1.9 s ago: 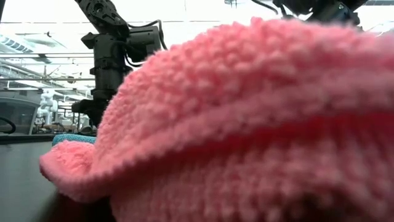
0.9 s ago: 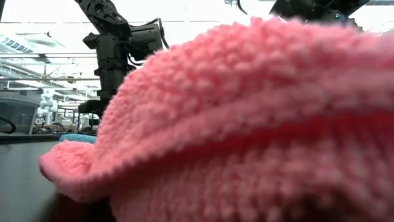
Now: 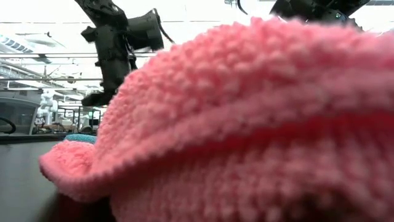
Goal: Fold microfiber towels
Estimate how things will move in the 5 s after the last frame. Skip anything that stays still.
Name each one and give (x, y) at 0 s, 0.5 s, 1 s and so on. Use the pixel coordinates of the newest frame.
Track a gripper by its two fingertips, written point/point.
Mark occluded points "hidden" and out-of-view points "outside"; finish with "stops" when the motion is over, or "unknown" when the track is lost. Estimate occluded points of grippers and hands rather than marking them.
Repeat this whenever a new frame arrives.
left gripper: (126, 136)/(131, 136) (131, 123)/(136, 123) (128, 123)/(133, 123) (124, 126)/(133, 125) (119, 126)/(130, 125) (105, 121)/(112, 119) (87, 122)/(92, 121) (76, 132)/(82, 131) (72, 137)/(84, 133) (69, 138)/(92, 132) (64, 143)/(95, 138)
right gripper: (297, 125)/(302, 126) (295, 123)/(300, 124) (302, 116)/(307, 117) (303, 113)/(312, 115) (300, 111)/(312, 112) (279, 109)/(290, 111) (259, 109)/(270, 111) (251, 111)/(262, 113) stops

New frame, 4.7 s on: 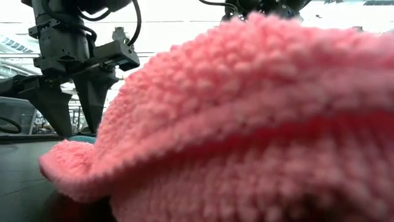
teal microfiber towel: (135, 142) (135, 143) (135, 144) (135, 144) (137, 139) (143, 131) (148, 127) hidden hidden hidden hidden
left gripper: (67, 138)/(95, 133) (62, 146)/(94, 142) (69, 148)/(86, 146) (77, 148)/(82, 147) (85, 136)/(90, 136) (96, 114)/(101, 114) (114, 103)/(118, 102) (136, 93)/(140, 92) (154, 83)/(158, 83) (156, 84)/(160, 84) (166, 84)/(170, 84)
right gripper: (251, 111)/(262, 112) (251, 111)/(262, 112) (251, 111)/(262, 112) (250, 110)/(261, 111) (247, 107)/(258, 108) (244, 106)/(255, 107) (242, 105)/(253, 107) (226, 103)/(237, 105) (182, 96)/(194, 99) (173, 94)/(185, 97) (171, 93)/(182, 95)

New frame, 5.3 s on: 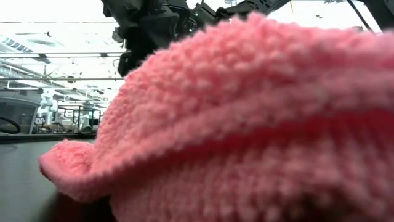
left gripper: (180, 83)/(184, 83) (206, 85)/(211, 84) (201, 87)/(205, 86) (196, 89)/(200, 88) (191, 91)/(195, 90) (188, 92)/(192, 91) (188, 92)/(192, 91) (188, 92)/(192, 91) (188, 92)/(192, 91) (195, 89)/(199, 88) (217, 83)/(221, 82)
right gripper: (175, 93)/(186, 95) (194, 93)/(201, 94) (205, 93)/(211, 95) (216, 93)/(222, 95) (230, 94)/(235, 95) (245, 94)/(250, 95) (252, 93)/(257, 94) (252, 92)/(256, 93) (261, 94)/(266, 95) (266, 96)/(271, 97) (268, 96)/(273, 97)

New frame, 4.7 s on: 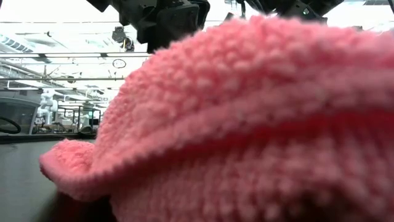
left gripper: (200, 87)/(204, 86) (228, 80)/(232, 79) (249, 83)/(253, 81) (246, 83)/(250, 81) (246, 83)/(250, 81) (245, 83)/(249, 81) (244, 84)/(248, 82) (238, 92)/(242, 90) (229, 101)/(233, 99) (198, 121)/(204, 120) (167, 137)/(177, 135)
right gripper: (265, 96)/(270, 97) (271, 96)/(276, 97) (295, 96)/(300, 97) (305, 96)/(310, 97) (314, 97)/(318, 98) (322, 98)/(327, 99) (329, 100)/(334, 101) (328, 104)/(332, 105) (321, 110)/(326, 111) (299, 121)/(307, 123) (288, 126)/(299, 128)

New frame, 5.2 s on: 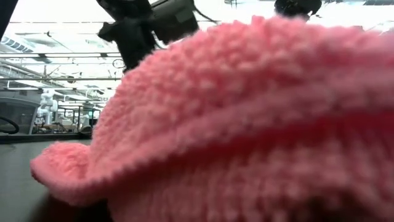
left gripper: (155, 142)/(167, 139) (166, 128)/(177, 125) (176, 113)/(187, 110) (180, 122)/(192, 117) (181, 129)/(197, 123) (176, 134)/(198, 127) (173, 137)/(197, 128) (174, 137)/(199, 128) (172, 137)/(196, 128) (175, 137)/(200, 128) (174, 139)/(200, 130)
right gripper: (286, 126)/(299, 128) (283, 117)/(295, 118) (280, 108)/(292, 109) (265, 108)/(277, 109) (265, 108)/(277, 109) (265, 109)/(277, 110) (267, 111)/(279, 112) (278, 108)/(290, 110) (278, 118)/(290, 119) (277, 120)/(289, 121) (276, 120)/(286, 121)

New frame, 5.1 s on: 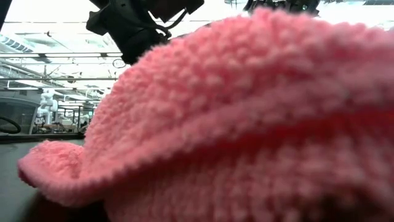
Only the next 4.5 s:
left gripper: (174, 140)/(199, 130) (172, 141)/(198, 131) (175, 139)/(201, 129) (174, 141)/(200, 131) (167, 143)/(188, 135) (176, 140)/(187, 136) (181, 138)/(186, 136) (190, 132)/(195, 130) (204, 117)/(209, 114) (209, 105)/(214, 102)

